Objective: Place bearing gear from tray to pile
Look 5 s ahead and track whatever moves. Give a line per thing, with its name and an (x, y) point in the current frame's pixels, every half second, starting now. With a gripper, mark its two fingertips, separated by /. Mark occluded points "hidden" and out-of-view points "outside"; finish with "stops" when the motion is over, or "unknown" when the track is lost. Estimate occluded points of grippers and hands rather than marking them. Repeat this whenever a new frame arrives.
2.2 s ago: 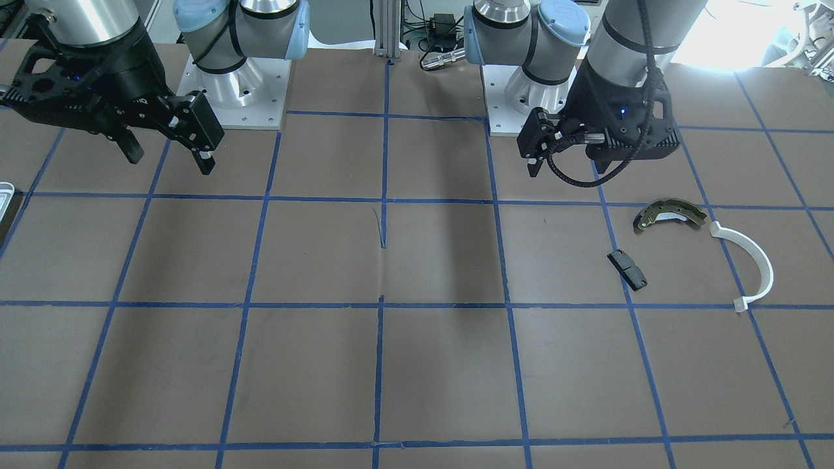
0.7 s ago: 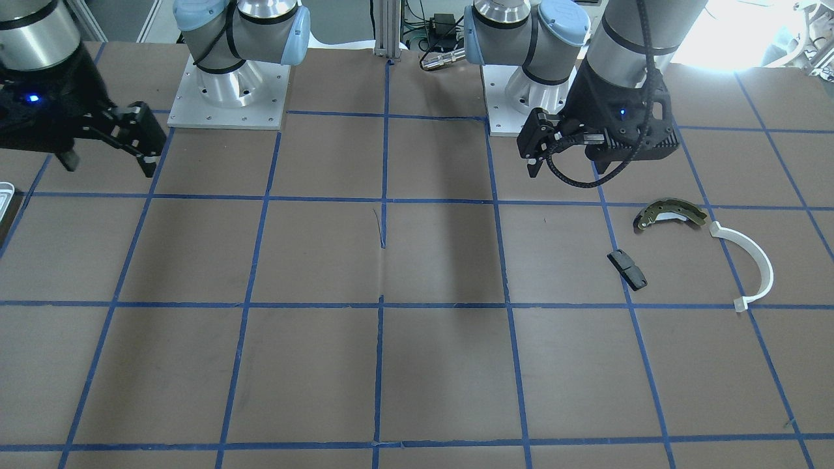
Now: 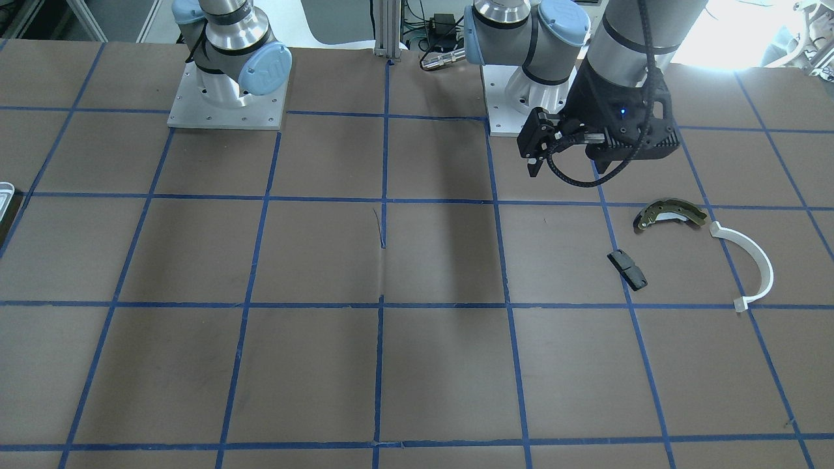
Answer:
small black bearing gear: hidden hidden hidden hidden hidden hidden hidden (244, 233) (304, 262) (363, 291) hidden
robot's left gripper: (595, 170)/(534, 173) (595, 170)/(534, 173) (595, 170)/(533, 173) (595, 169)/(533, 172) (594, 169)/(533, 172) (594, 170)/(533, 173) (595, 170)/(534, 173) (598, 179)/(537, 182) (590, 196)/(532, 198) (586, 220)/(532, 222) (570, 230)/(516, 233)
robot's right gripper: outside outside outside outside outside outside (102, 191)/(89, 187) (273, 233)/(262, 228) (367, 273)/(356, 269) (388, 288)/(366, 279) (326, 262)/(276, 250)

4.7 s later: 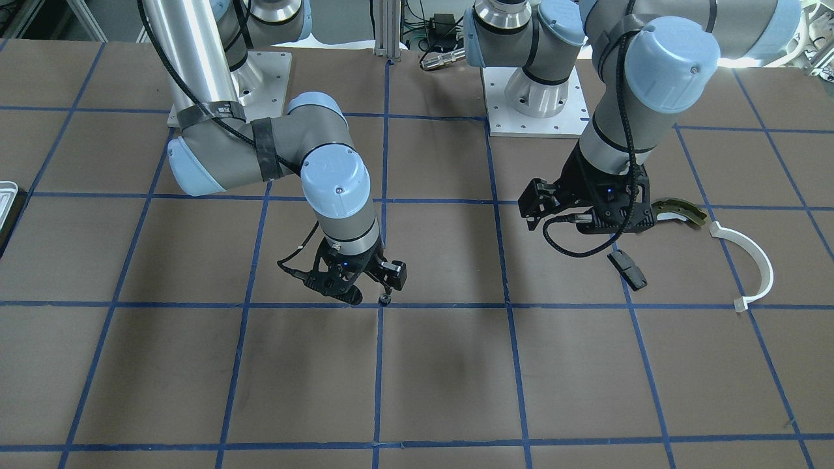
robot's left gripper: (586, 223)/(532, 226) (553, 237)/(499, 240) (469, 269)/(416, 267) (410, 287)/(362, 280) (401, 296)/(357, 290) (397, 301)/(362, 297) (387, 303)/(375, 302) (449, 306)/(437, 306) (593, 292)/(581, 291) (655, 281)/(643, 280) (662, 272)/(651, 271)
robot's right gripper: (387, 287)/(352, 274) (266, 241)/(213, 231) (78, 192)/(19, 199) outside outside (2, 218)/outside (1, 222)/outside outside outside (19, 196)/(10, 205) (161, 209)/(150, 215)

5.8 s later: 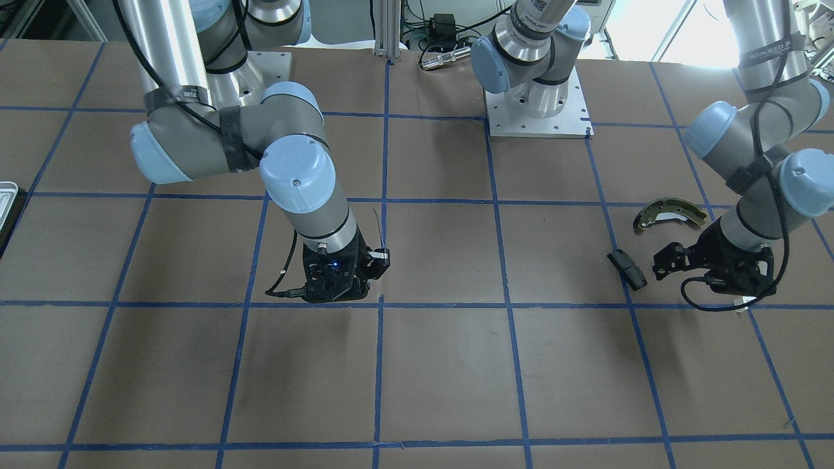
robot's left gripper: (702, 280)/(658, 276) (689, 284)/(641, 276) (618, 281)/(568, 276) (498, 285)/(450, 283) (407, 290)/(359, 285) (397, 289)/(353, 289) (392, 296)/(353, 298) (378, 300)/(365, 301) (424, 308)/(411, 309) (559, 302)/(546, 302) (675, 294)/(662, 292)
robot's right gripper: (363, 282)/(352, 284) (384, 285)/(361, 287) (341, 271)/(286, 279) (201, 208)/(135, 207) (169, 177)/(101, 169) (191, 183)/(123, 172) (224, 193)/(157, 183) stops

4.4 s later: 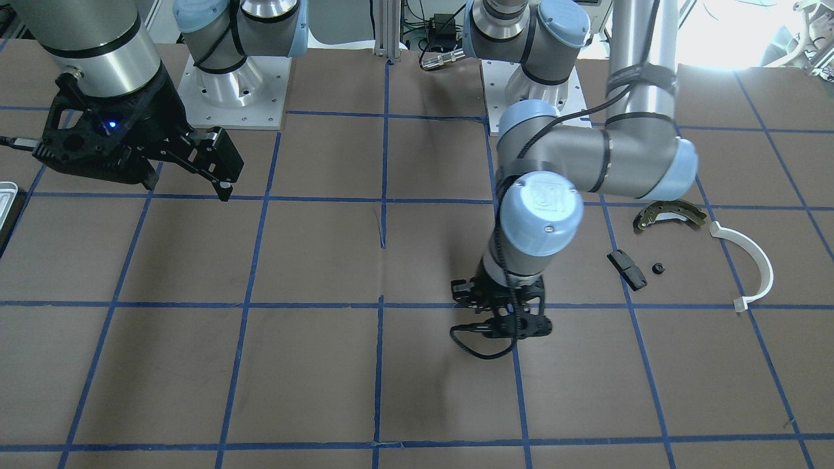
robot's left gripper: (529, 304)/(516, 305) (656, 295)/(644, 293) (690, 285)/(679, 282) (681, 276)/(671, 273) (701, 274)/(661, 266) (674, 263)/(625, 255) (600, 209)/(542, 202) (587, 173)/(525, 168) (605, 173)/(541, 173) stops

